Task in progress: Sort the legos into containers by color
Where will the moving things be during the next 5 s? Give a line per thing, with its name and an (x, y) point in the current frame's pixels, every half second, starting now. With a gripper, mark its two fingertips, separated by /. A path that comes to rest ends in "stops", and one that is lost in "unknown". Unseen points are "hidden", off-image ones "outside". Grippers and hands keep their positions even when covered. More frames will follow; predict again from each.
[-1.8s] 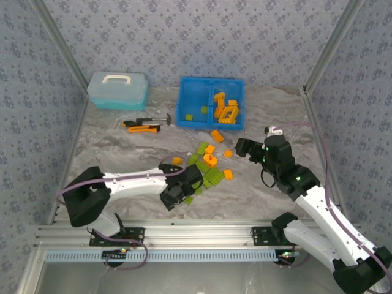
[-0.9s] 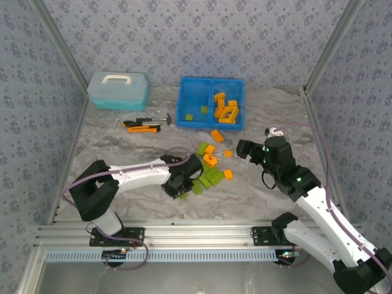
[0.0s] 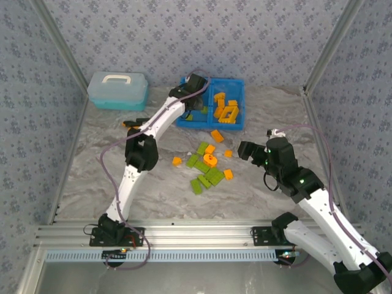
green rectangular lego brick: (196, 186) (196, 186) (196, 186) (196, 186) (196, 186) hidden hidden hidden (197, 113) hidden hidden
robot's left gripper: (190, 103)/(196, 103) (187, 101)/(198, 101) (191, 140)/(202, 140) (188, 184)/(200, 182) (190, 189)/(201, 188) (189, 188)/(195, 188) (186, 135)/(193, 135) (189, 93)/(195, 93) (188, 102)/(199, 101) (182, 111)/(195, 112) (190, 163)/(202, 165)

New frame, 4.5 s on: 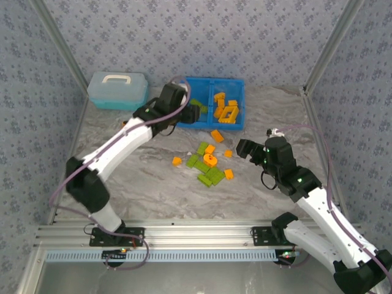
green rectangular lego brick: (205, 181) (203, 182) (202, 182) (199, 183) (190, 182) hidden hidden hidden hidden (189, 109) (189, 109)
robot's left gripper: (182, 110)/(195, 111) (190, 162)/(202, 165) (189, 183)/(207, 178) (194, 184)/(204, 181) (189, 181)/(194, 181) (187, 108)/(192, 108) (189, 88)/(194, 88) (184, 90)/(195, 90) (188, 115)/(200, 117) (190, 146)/(199, 148) (189, 154)/(198, 157)

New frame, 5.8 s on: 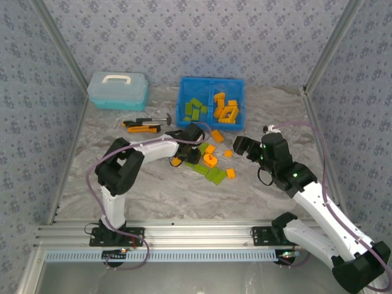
green rectangular lego brick: (192, 160) hidden hidden (197, 98) (198, 98) (199, 98) (199, 98) (199, 98) (199, 98) (199, 98) hidden
robot's left gripper: (189, 158)/(195, 159) (189, 139)/(195, 140) (191, 80)/(197, 80) (190, 87)/(200, 86) (185, 85)/(199, 83) (206, 154)/(220, 158) (212, 175)/(223, 181) (215, 178)/(223, 184) (219, 178)/(227, 184) (219, 172)/(224, 176) (196, 97)/(202, 98)
robot's right gripper: (238, 140)/(259, 147) (239, 140)/(259, 147) (240, 141)/(260, 148) (241, 142)/(261, 149) (240, 141)/(260, 149) (238, 140)/(259, 147) (251, 142)/(271, 152) (252, 144)/(271, 155) stops

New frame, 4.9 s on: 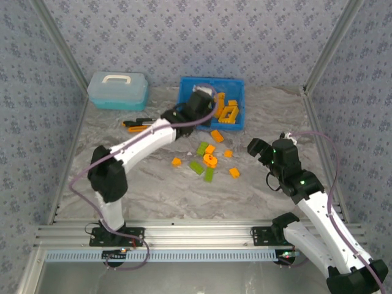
green rectangular lego brick: (209, 175) (209, 175) (209, 175) hidden hidden hidden hidden hidden hidden (197, 100) (197, 100)
robot's left gripper: (201, 111)/(208, 113) (188, 96)/(197, 96) (181, 85)/(198, 84) (158, 136)/(180, 141) (156, 145)/(176, 149) (156, 144)/(177, 147) (151, 145)/(172, 146) (147, 151)/(168, 151) (157, 166)/(178, 159) (184, 168)/(200, 159) (189, 171)/(199, 166)
robot's right gripper: (254, 143)/(273, 155) (255, 144)/(274, 156) (234, 150)/(253, 156) (208, 173)/(225, 174) (205, 175)/(216, 175) (211, 163)/(218, 164) (196, 103)/(202, 103) (186, 101)/(198, 101) (195, 102)/(212, 101) (230, 140)/(254, 140) (243, 147)/(268, 149)

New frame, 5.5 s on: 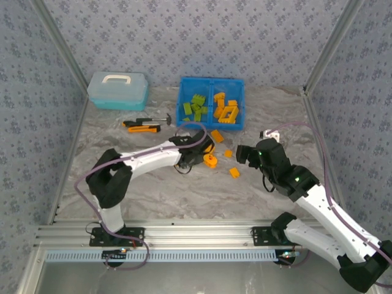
green rectangular lego brick: hidden (203, 148) (203, 148) (203, 148) (203, 148) hidden (202, 149) hidden hidden hidden (198, 100)
robot's left gripper: (186, 160)/(192, 158) (185, 96)/(191, 95) (189, 83)/(199, 82) (191, 86)/(205, 87) (189, 141)/(201, 143) (193, 149)/(204, 151) (197, 148)/(206, 150) (196, 145)/(202, 146) (192, 77)/(198, 77) (189, 92)/(202, 92) (176, 96)/(194, 97)
robot's right gripper: (242, 148)/(266, 150) (242, 148)/(266, 151) (246, 149)/(269, 154) (246, 149)/(269, 154) (241, 147)/(264, 151) (241, 146)/(264, 151) (241, 146)/(264, 151) (241, 146)/(264, 151) (241, 146)/(264, 151) (241, 147)/(264, 151) (221, 154)/(242, 151)

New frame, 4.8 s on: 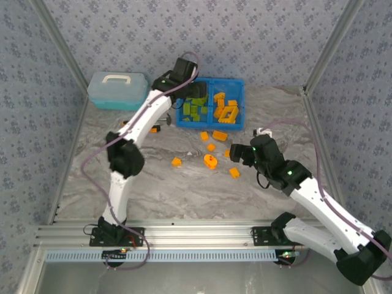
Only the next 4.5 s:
rounded orange lego piece: (210, 162) (210, 162) (209, 164) hidden hidden (226, 94) (228, 98) stops
robot's left gripper: (187, 89)/(202, 89) (166, 127)/(187, 132) (154, 148)/(175, 152) (156, 148)/(177, 152) (154, 148)/(175, 151) (148, 155)/(170, 156) (149, 164)/(171, 166) (159, 165)/(180, 168) (171, 162)/(181, 164) (183, 147)/(190, 148)
robot's right gripper: (235, 148)/(258, 151) (208, 158)/(227, 152) (201, 163)/(212, 158) (206, 163)/(214, 160) (220, 102)/(229, 102) (225, 88)/(234, 89) (225, 86)/(238, 86) (222, 124)/(243, 123) (227, 131)/(249, 130) (229, 135)/(251, 136)

